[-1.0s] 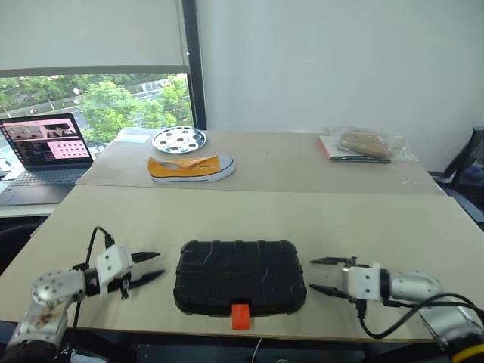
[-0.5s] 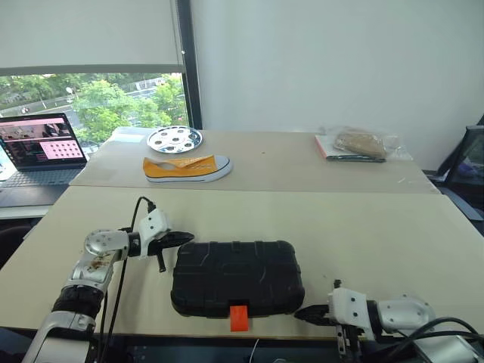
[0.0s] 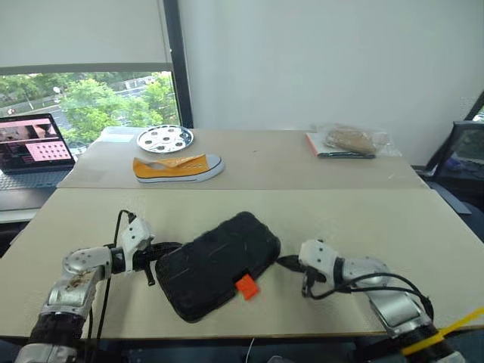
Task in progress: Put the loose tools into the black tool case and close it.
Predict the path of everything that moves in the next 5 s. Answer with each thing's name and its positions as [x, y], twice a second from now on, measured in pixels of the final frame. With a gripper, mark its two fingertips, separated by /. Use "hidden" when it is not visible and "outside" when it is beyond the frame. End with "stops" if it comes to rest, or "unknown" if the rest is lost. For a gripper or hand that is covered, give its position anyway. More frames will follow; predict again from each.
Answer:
left gripper: [182, 244]/[181, 247] [204, 241]/[203, 243] [219, 238]/[219, 240] [221, 235]/[221, 238] [220, 235]/[220, 237] [219, 236]/[219, 239] [217, 237]/[217, 239] [217, 237]/[217, 239] [216, 237]/[216, 240] [215, 237]/[215, 239] [195, 232]/[201, 244]
right gripper: [276, 259]/[276, 262] [277, 285]/[277, 287] [272, 293]/[272, 295] [261, 282]/[261, 284] [262, 283]/[262, 285] [264, 281]/[264, 283] [250, 276]/[250, 278] [250, 280]/[249, 282] [249, 280]/[248, 282] [243, 277]/[243, 279] [266, 267]/[264, 278]

